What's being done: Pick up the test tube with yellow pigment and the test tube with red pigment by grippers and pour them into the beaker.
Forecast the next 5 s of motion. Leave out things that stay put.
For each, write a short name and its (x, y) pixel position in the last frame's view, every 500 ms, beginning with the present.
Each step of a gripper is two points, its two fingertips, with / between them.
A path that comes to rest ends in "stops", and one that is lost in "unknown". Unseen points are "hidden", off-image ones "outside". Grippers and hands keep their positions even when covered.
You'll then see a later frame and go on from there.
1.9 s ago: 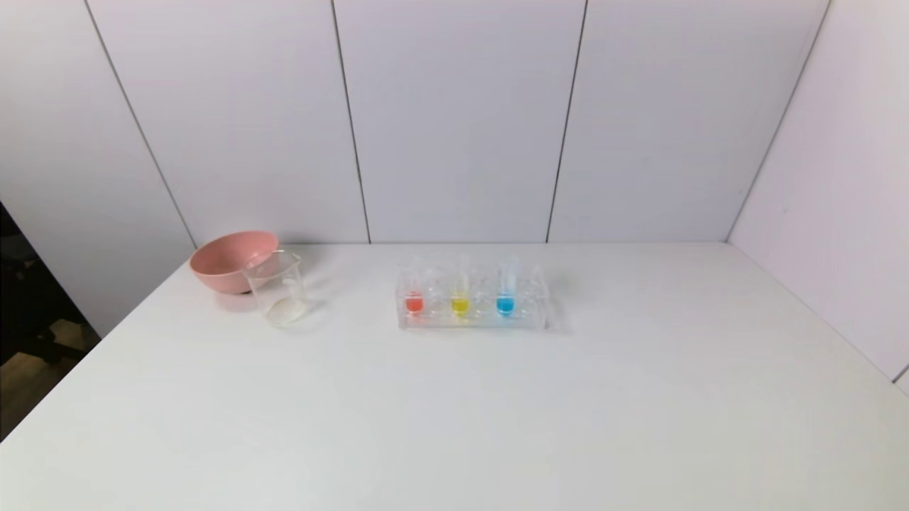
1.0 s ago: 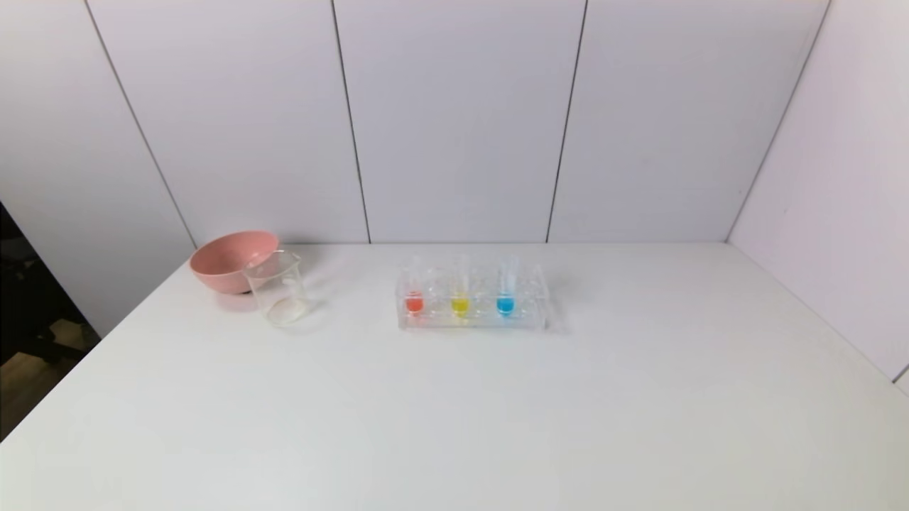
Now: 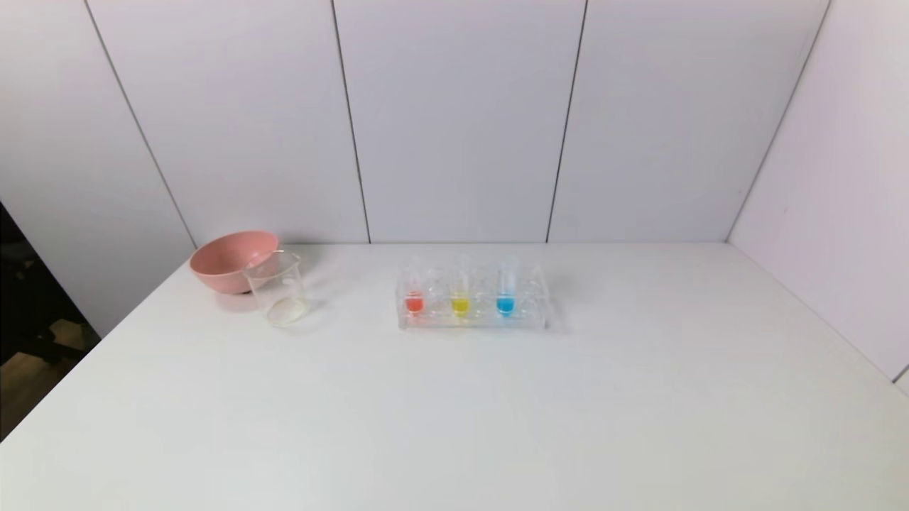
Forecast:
robot's left gripper: outside outside (65, 362)/(134, 386) (270, 312)/(335, 333) (327, 294)/(404, 299) (359, 283)/(430, 284) (371, 282)/(437, 283) (376, 274)/(437, 271) (380, 276)/(435, 275) (405, 277)/(419, 277) (410, 262)/(423, 262)

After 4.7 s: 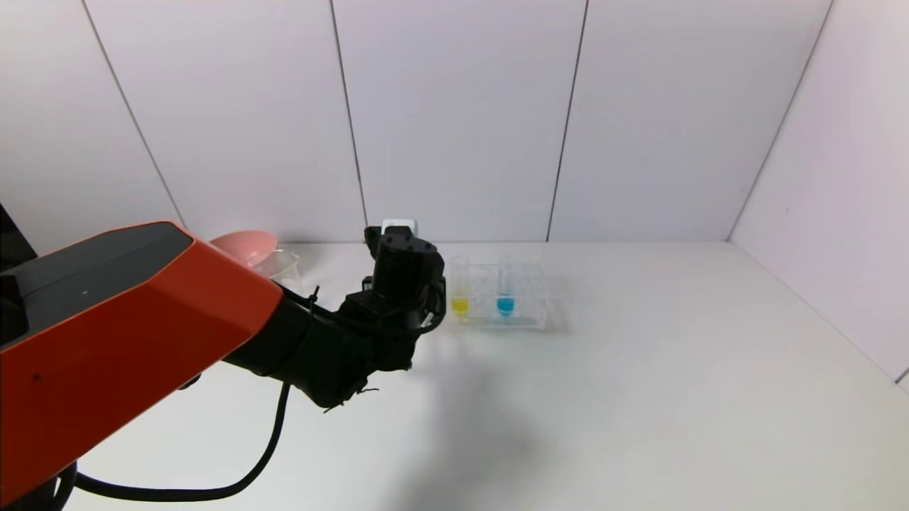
test tube with red pigment: hidden hidden hidden (344, 230) (266, 246) (189, 262) (190, 262) (197, 254) (186, 265) (198, 268) (206, 262)
robot's left gripper: (408, 275)/(422, 275) (409, 240)/(423, 241) (398, 214)/(414, 214) (318, 219)/(335, 221) (165, 237)/(180, 238) (155, 254)/(167, 257) (189, 248)/(199, 253) (191, 234)/(199, 241) (183, 246)/(190, 255) (198, 252)/(205, 261) (219, 242)/(225, 253)

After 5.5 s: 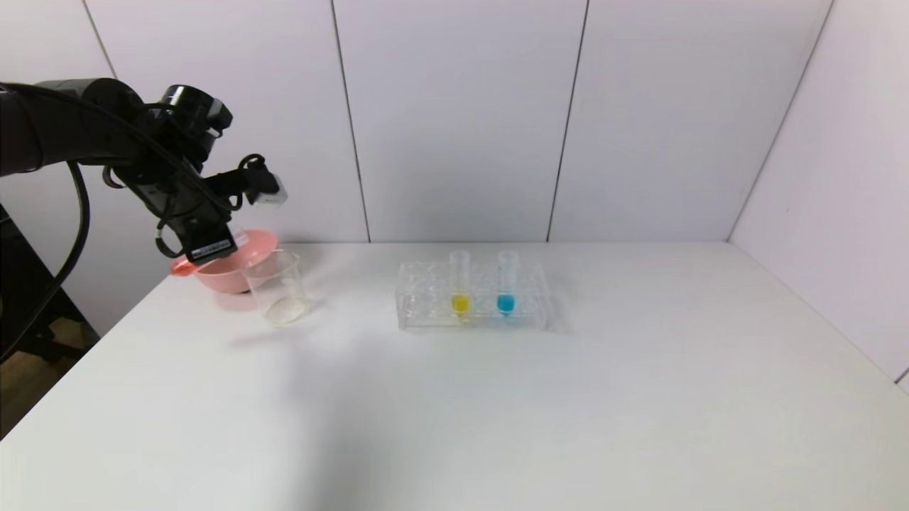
test tube with red pigment: (209, 255) (214, 255) (216, 256) (213, 250) (215, 245) (211, 242) (211, 239) (212, 236) (215, 227) (229, 213) (230, 197)
robot's left gripper: (218, 237)/(223, 249) (221, 238)/(226, 251) (220, 236)/(223, 249) (224, 233)/(226, 247) (216, 229)/(217, 243) (218, 228)/(218, 242) (215, 226)/(215, 240) (220, 223)/(219, 237) (224, 213)/(225, 227) (239, 193)/(249, 204) (229, 188)/(244, 191)

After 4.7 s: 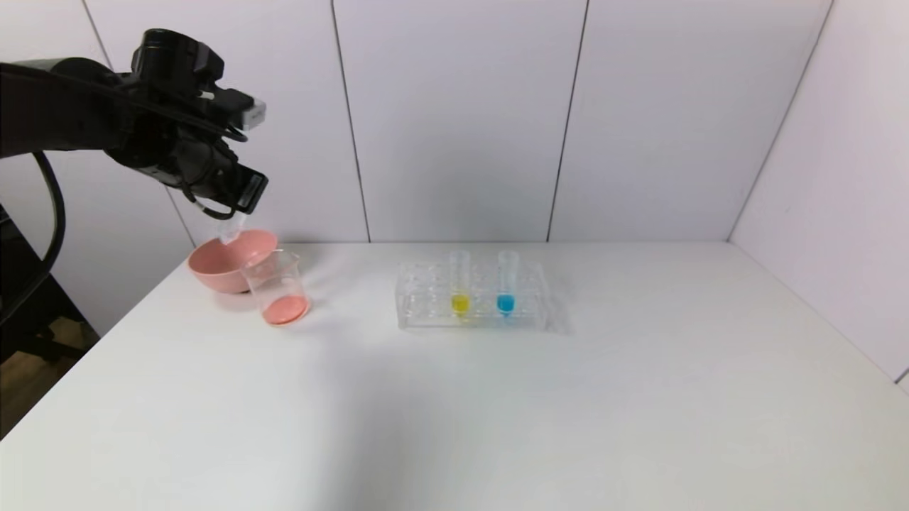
test tube with red pigment: (239, 207) (223, 187) (224, 205) (227, 225) (231, 245) (235, 263) stops
robot's left gripper: (233, 187)/(247, 192) (206, 174)/(222, 176) (188, 176)/(204, 174) (206, 200)/(220, 197) (220, 215)/(233, 212) (207, 222)/(244, 214) (188, 218)/(247, 205) (203, 228)/(260, 222) (261, 277)/(298, 297) (362, 344)/(414, 399) (403, 323)/(479, 345)

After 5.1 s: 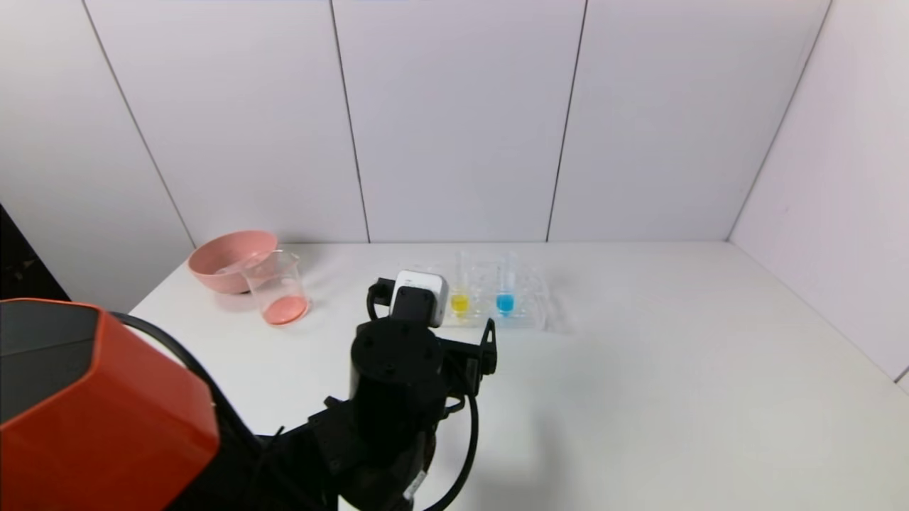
test tube with yellow pigment: (460, 285) hidden hidden hidden hidden hidden hidden hidden hidden (352, 255) (233, 268)
robot's left gripper: (409, 310)/(485, 323) (423, 288)/(491, 294) (421, 263)/(483, 265) (422, 255)/(481, 256) (426, 258)/(481, 259) (446, 258)/(462, 258) (448, 249)/(462, 250) (449, 213)/(463, 214) (442, 191)/(458, 193) (383, 215)/(399, 220) (232, 233)/(245, 236)

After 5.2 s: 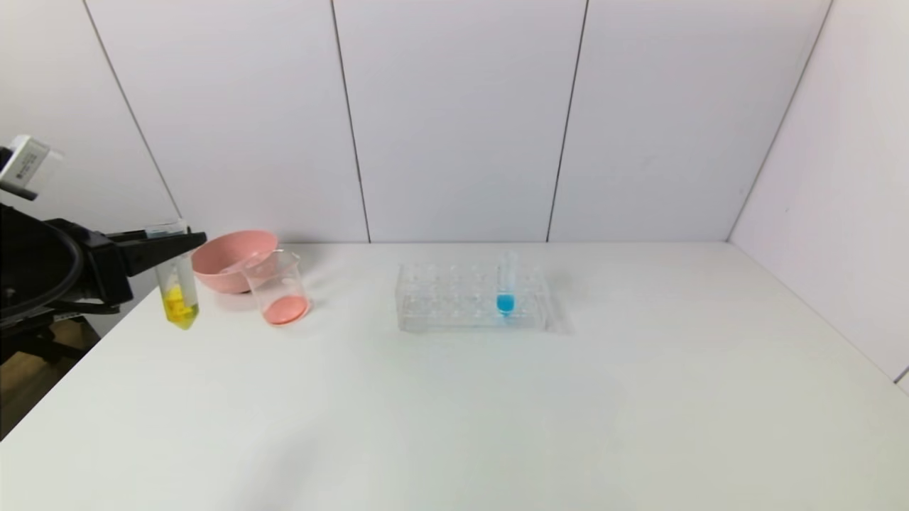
test tube with yellow pigment: (173, 274) (191, 258) (208, 245) (217, 252) (214, 265) (216, 269) (224, 270) (224, 268) stops
robot's left gripper: (183, 232)/(193, 236) (186, 215)/(192, 218) (221, 214)/(225, 217) (234, 221)/(240, 226) (239, 244)/(245, 250) (244, 250)/(250, 258) (251, 251)/(256, 260) (251, 249)/(257, 259) (250, 248)/(255, 259) stops

